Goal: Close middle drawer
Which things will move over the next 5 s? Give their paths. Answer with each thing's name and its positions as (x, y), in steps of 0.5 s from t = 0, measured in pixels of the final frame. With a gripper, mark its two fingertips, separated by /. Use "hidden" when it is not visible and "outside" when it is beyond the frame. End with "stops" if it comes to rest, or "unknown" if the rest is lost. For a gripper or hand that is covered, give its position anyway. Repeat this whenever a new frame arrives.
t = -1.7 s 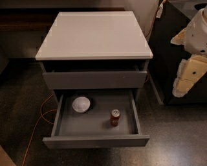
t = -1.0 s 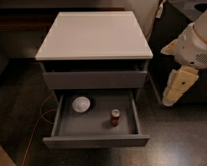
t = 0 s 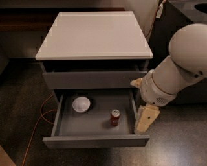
robot gripper: (131, 84)/(137, 133) (124, 93)/(132, 142) (118, 103)/(127, 151) (114, 106)/(123, 153) (110, 109)/(120, 155) (108, 116)/(114, 150) (106, 123)/(109, 144) (105, 131)/(105, 142) (104, 137)/(104, 147) (103, 140)/(103, 149) (104, 141)/(105, 148)

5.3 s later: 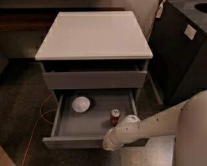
gray middle drawer: (96, 119) (96, 118) (96, 116) (96, 114) (96, 113) (96, 111) (96, 109) (96, 107) (96, 105) (96, 103) (96, 101)
white bowl: (81, 105) (81, 103) (82, 101) (82, 98) (82, 96) (82, 94) (82, 92) (83, 89) (83, 86) (83, 84) hidden
red soda can: (115, 118) (115, 115) (115, 113) (114, 110) (114, 107) (114, 105) (114, 102) (113, 99) (113, 96) (113, 93) (112, 90)
robot gripper: (105, 141)/(106, 147) (107, 138)/(107, 144) (107, 134)/(107, 140) (107, 131)/(107, 136) (106, 128)/(107, 133) (106, 125)/(106, 130) (107, 122)/(107, 127) (107, 118)/(107, 124) (108, 114)/(108, 120) (108, 110)/(108, 115) (108, 106)/(108, 111)

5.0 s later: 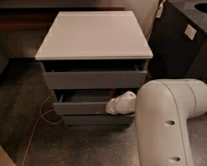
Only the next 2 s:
robot gripper: (108, 106)/(108, 111) (108, 103)/(108, 108) (109, 101)/(109, 106) (108, 102)/(108, 107) (107, 104)/(107, 109)

